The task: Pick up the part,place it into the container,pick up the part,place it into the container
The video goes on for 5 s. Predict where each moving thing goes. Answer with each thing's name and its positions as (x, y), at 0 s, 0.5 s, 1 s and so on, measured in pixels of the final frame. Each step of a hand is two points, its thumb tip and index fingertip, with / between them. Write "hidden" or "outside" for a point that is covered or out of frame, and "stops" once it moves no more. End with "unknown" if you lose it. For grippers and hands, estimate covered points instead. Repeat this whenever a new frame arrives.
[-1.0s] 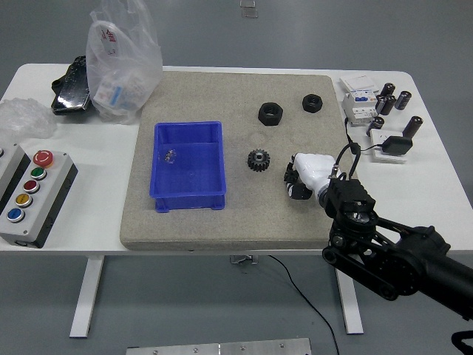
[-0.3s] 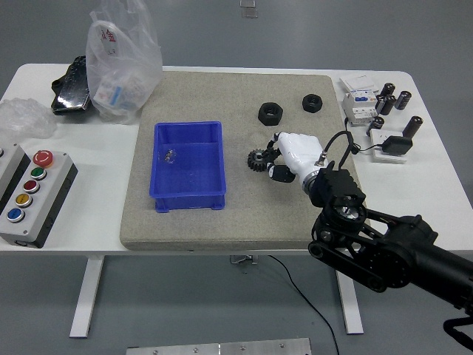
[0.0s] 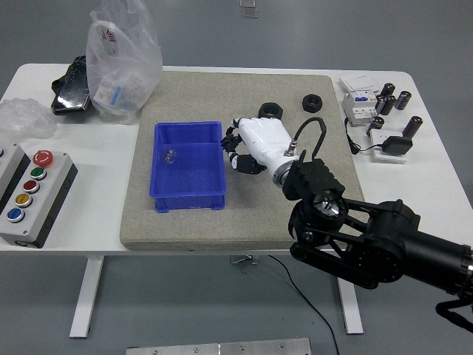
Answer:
small black gear: (230, 143) (200, 154) (182, 191) stops
white and black robot hand: (230, 152)/(228, 133) (202, 163)/(197, 145) (204, 175)/(199, 136) (231, 158)/(235, 121) (245, 170)/(249, 133) (251, 171)/(254, 145) (251, 163)/(251, 145) (234, 146)/(230, 138) (250, 165)/(253, 114) (238, 182)/(245, 131) (246, 176)/(250, 153)

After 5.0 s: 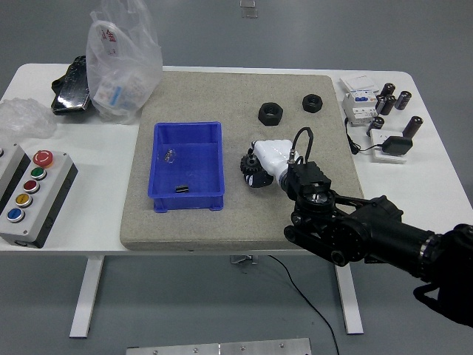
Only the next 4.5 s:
small black gear: (182, 190) (182, 190) (182, 190) (182, 190) (182, 190) (169, 189) stops
large black gear: (251, 165) (242, 142) (179, 159) (183, 163) (184, 161) (188, 180) stops
white and black robot hand: (246, 176)/(250, 153) (237, 153)/(240, 129) (177, 175)/(172, 145) (182, 178)/(177, 148) (185, 177)/(177, 147) (185, 158)/(180, 103) (255, 90)/(269, 46) (344, 58)/(360, 38) (395, 76)/(404, 68) (402, 81)/(407, 74)

